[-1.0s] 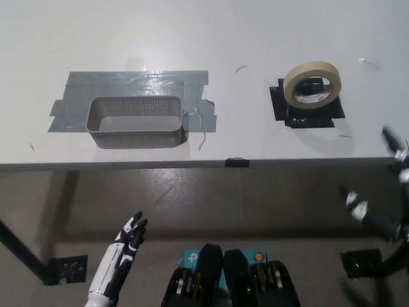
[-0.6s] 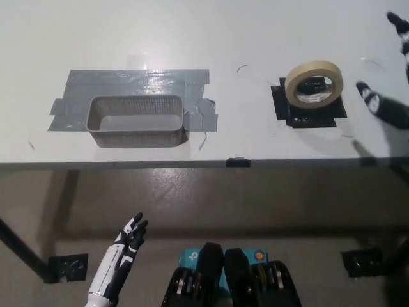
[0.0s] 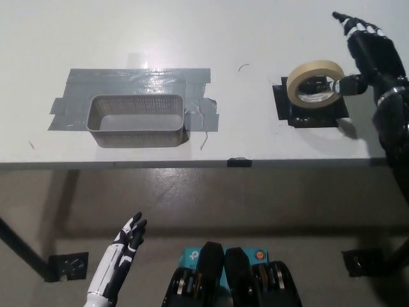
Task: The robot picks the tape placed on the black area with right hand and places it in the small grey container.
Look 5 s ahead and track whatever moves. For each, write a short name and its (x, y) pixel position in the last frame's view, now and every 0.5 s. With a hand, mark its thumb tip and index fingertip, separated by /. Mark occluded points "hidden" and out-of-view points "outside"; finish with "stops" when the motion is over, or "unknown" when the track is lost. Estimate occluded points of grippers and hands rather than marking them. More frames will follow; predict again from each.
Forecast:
beige masking tape roll: (315, 84) (315, 84) (315, 84) (315, 84) (315, 84) (318, 85) (300, 70) (208, 39) (160, 93) (150, 105) (149, 116)
left robot hand: (144, 228)/(141, 212) (144, 228)/(141, 212) (144, 226)/(141, 209) (144, 224)/(141, 208) (149, 230)/(141, 207) (145, 231)/(140, 208) (142, 229)/(140, 208) (146, 232)/(140, 208) (155, 234)/(146, 209) (160, 230)/(151, 203) (157, 228)/(150, 204)
right robot hand: (323, 86)/(333, 13) (314, 88)/(313, 20) (314, 95)/(311, 38) (314, 93)/(313, 42) (308, 89)/(310, 57) (315, 84)/(316, 60) (302, 69)/(296, 40) (209, 38)/(194, 10) (160, 90)/(150, 66) (148, 103)/(136, 80) (150, 121)/(131, 82)

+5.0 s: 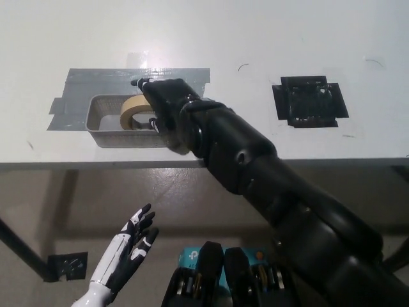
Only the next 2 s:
left robot hand: (157, 228)/(150, 204) (158, 229)/(150, 205) (156, 229)/(150, 206) (149, 235)/(147, 216) (142, 246)/(141, 229)
right robot hand: (150, 121)/(131, 82) (177, 120)/(152, 76) (211, 110)/(189, 50) (272, 179)/(267, 101) (314, 256)/(332, 178)

